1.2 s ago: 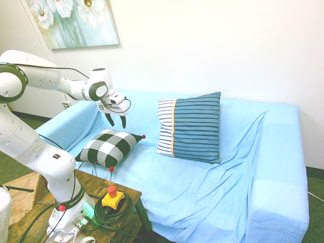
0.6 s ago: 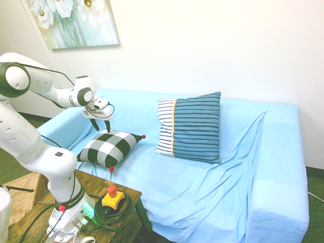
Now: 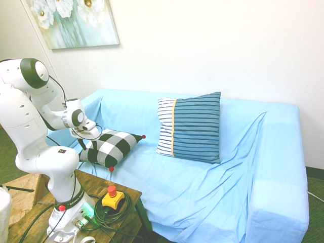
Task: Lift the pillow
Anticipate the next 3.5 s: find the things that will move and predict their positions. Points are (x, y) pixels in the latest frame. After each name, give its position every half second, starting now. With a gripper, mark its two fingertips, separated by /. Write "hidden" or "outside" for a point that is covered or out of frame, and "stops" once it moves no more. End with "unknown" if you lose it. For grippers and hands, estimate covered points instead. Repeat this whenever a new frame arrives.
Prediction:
black and white checkered pillow: (108, 148) (108, 148) (108, 148) (111, 145) (116, 135) (125, 125) (129, 122) (130, 122)
gripper: (96, 153)/(86, 151) (92, 169)/(83, 166) (97, 171)/(88, 168) (103, 164)/(95, 161) (111, 138)/(103, 136) (123, 115)/(114, 113) (126, 110)/(118, 108) (120, 112)/(111, 110)

